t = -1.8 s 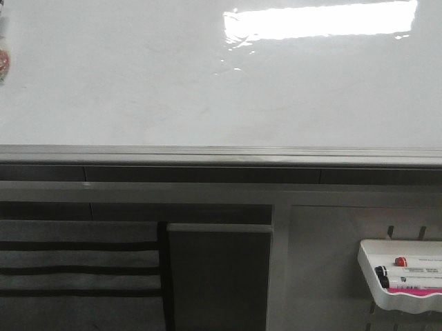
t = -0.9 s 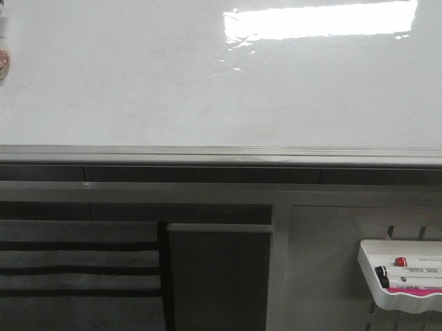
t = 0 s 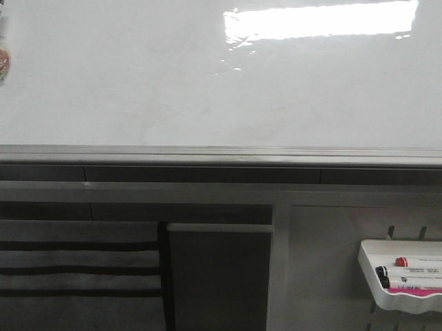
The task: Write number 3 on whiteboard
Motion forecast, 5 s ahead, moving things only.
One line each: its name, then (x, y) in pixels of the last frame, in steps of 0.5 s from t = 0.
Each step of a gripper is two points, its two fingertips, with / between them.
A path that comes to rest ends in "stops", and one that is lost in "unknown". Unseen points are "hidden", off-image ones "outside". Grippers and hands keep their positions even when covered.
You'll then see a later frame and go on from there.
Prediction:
whiteboard marker with taped red magnet: (1, 50) (1, 50) (1, 50) (1, 50) (1, 50) (1, 50) (1, 50) (15, 45) (32, 40) (76, 41) (112, 46)
left gripper: outside outside outside outside outside (3, 79)/(0, 40) (7, 80)/(6, 46) (10, 79)/(7, 50) (12, 77)/(7, 53) (43, 87)/(40, 59) (79, 98)/(77, 62)
right gripper: outside outside outside outside outside outside outside outside outside (403, 22)/(396, 1) (235, 0)/(218, 0)

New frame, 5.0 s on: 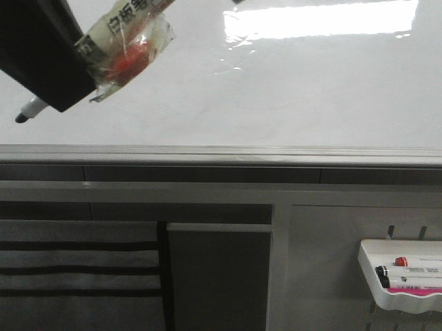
whiteboard marker with taped red magnet: (112, 46) (115, 45) (133, 39) (213, 15) (296, 14) (311, 25) (243, 11) (231, 25) (241, 54) (250, 83) (197, 14)
right gripper: (235, 0)/(218, 0) (195, 11)/(186, 1) (163, 20)/(160, 1) outside outside (388, 23)/(372, 11) outside (259, 12)/(243, 10) (267, 41)/(251, 36) (275, 70)/(258, 62) (239, 1)/(222, 0)

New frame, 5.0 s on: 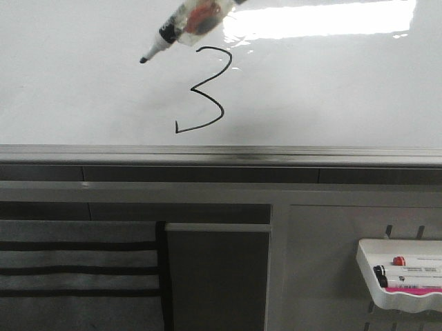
whiteboard marker with taped red magnet: (197, 14) (233, 21) (233, 17) (231, 17) (226, 21) (79, 6) (9, 17) (3, 34) (5, 48) stops
left gripper: outside (55, 61)/(64, 31) (163, 74)/(160, 46) (205, 79)/(198, 51) (202, 77)/(198, 48) (71, 36)/(66, 17) outside outside (10, 77)/(8, 99) outside outside

